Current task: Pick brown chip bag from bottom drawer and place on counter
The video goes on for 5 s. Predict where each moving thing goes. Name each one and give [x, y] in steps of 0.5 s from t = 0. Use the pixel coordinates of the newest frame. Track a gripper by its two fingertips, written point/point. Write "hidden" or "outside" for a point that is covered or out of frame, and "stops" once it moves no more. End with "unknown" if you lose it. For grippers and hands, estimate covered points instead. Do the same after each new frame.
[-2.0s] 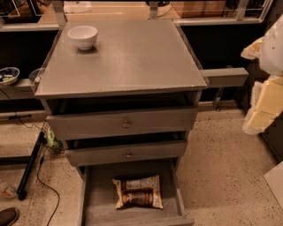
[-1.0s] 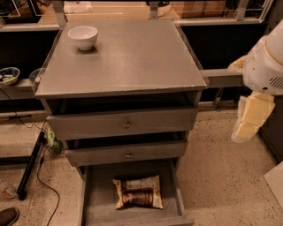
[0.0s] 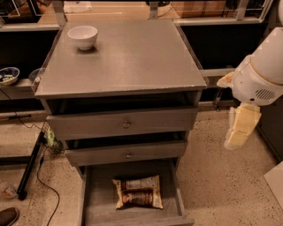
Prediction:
robot gripper with yellow fingers: [229, 146]/[218, 84] [225, 155]/[211, 93] [218, 162]/[204, 102] [212, 165]/[200, 106] [206, 168]/[196, 110] [200, 169]/[192, 113] [193, 168]/[187, 116] [187, 169]/[182, 120] [183, 171]/[180, 125] [182, 173]/[180, 128] [181, 178]/[180, 134]

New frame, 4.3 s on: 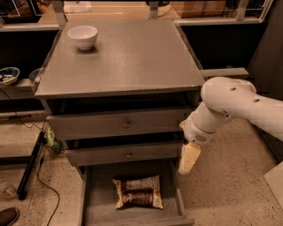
robot gripper with yellow fingers: [183, 171]/[180, 125] [182, 177]/[180, 132] [181, 181]/[179, 139] [180, 187]/[179, 142] [178, 189]/[178, 144] [175, 189]/[176, 146] [172, 190]/[174, 149] [168, 192]/[171, 153] [164, 198]/[168, 160] [159, 205]/[163, 168] [157, 208]/[161, 171]

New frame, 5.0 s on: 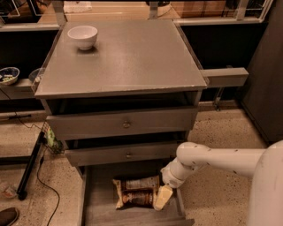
robot gripper with yellow fingers: [157, 208]/[161, 171] [153, 205]/[160, 172] [151, 203]/[159, 173] [148, 202]/[156, 174] [143, 204]/[151, 177] [140, 208]/[148, 180] [138, 209]/[145, 181] [135, 208]/[143, 181] [133, 208]/[142, 182] [133, 209]/[141, 183] [133, 208]/[140, 184]

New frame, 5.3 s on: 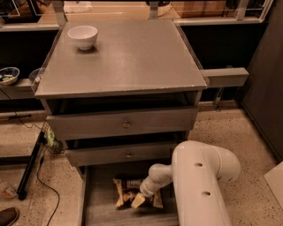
brown chip bag: [138, 192] [135, 198] [133, 203] [133, 203] [133, 201] [133, 198] [132, 195] [136, 191] [139, 188] [140, 186] [144, 179]
robot gripper with yellow fingers: [134, 206]/[140, 185] [136, 203]/[139, 194] [136, 205]/[138, 199] [136, 205]/[138, 199] [136, 202]/[138, 197] [136, 199]/[138, 194] [137, 195]/[138, 190] [141, 191]/[142, 186] [145, 188]/[146, 183] [146, 186]/[147, 181] [150, 179]/[152, 174]

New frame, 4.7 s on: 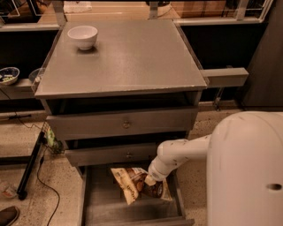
brown chip bag: [141, 184] [146, 176] [149, 170] [151, 163] [154, 157] [157, 146] [159, 142] [161, 138] [166, 128] [170, 119] [175, 113]
robot gripper with yellow fingers: [147, 185]/[149, 180] [151, 177]/[153, 172] [155, 171]/[156, 165] [157, 165]/[159, 159] [161, 158]/[162, 152] [163, 148]/[165, 142] [165, 144]/[167, 138] [167, 140]/[169, 134] [172, 130]/[174, 124] [175, 121]/[177, 115] [180, 115]/[182, 109]

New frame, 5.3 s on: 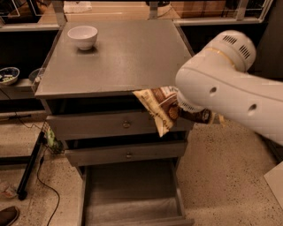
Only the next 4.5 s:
brown chip bag: [180, 107] [185, 94] [187, 86] [189, 69] [188, 57] [181, 53] [173, 51] [166, 56] [159, 61] [155, 62]
robot gripper with yellow fingers: [184, 110]/[186, 103] [188, 96]/[190, 90] [190, 88]/[191, 81] [193, 71]/[194, 64] [191, 59]/[193, 52] [184, 55]/[186, 48] [177, 53]/[179, 45] [170, 57]/[172, 50] [162, 61]/[164, 54] [159, 64]/[161, 57]

